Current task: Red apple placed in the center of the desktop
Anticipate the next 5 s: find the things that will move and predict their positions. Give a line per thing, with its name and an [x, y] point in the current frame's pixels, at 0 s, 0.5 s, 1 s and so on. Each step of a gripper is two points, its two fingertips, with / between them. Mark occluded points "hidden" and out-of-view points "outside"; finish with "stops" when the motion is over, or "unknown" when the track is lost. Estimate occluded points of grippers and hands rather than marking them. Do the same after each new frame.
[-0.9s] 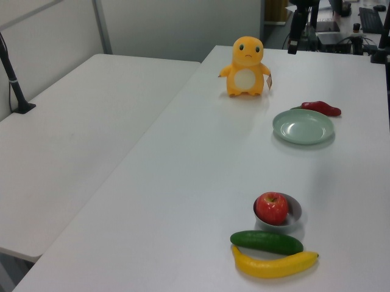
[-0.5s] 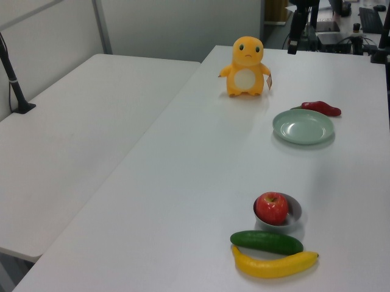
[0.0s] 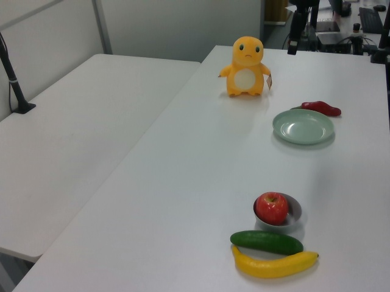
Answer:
red apple: [272, 209] [272, 209] [272, 209] [272, 209] [272, 209] [272, 209] [272, 209] [272, 209] [272, 209] [272, 204] [274, 174]
black robot gripper: [292, 54]/[291, 44] [292, 74]/[290, 63] [302, 106]/[293, 91] [298, 139]/[290, 122] [296, 169]/[289, 151] [288, 192]/[282, 173] [279, 206]/[273, 185] [277, 212]/[271, 193] [277, 214]/[271, 197] [277, 208]/[272, 192] [280, 178]/[274, 164]

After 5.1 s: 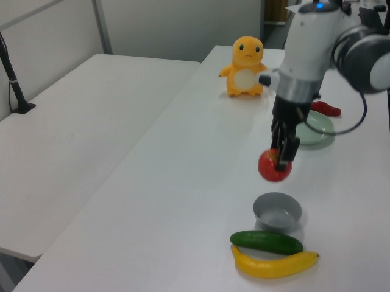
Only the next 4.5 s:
red apple: [275, 165] [278, 124] [276, 98] [264, 112] [255, 129] [253, 144] stops
black robot gripper: [280, 169]/[275, 155] [282, 126]/[278, 114] [280, 98]/[277, 88] [266, 113]/[265, 104] [256, 131]/[256, 121] [255, 146]/[254, 135] [256, 145]/[254, 130] [261, 123]/[260, 110] [279, 82]/[278, 72] [294, 53]/[293, 44]

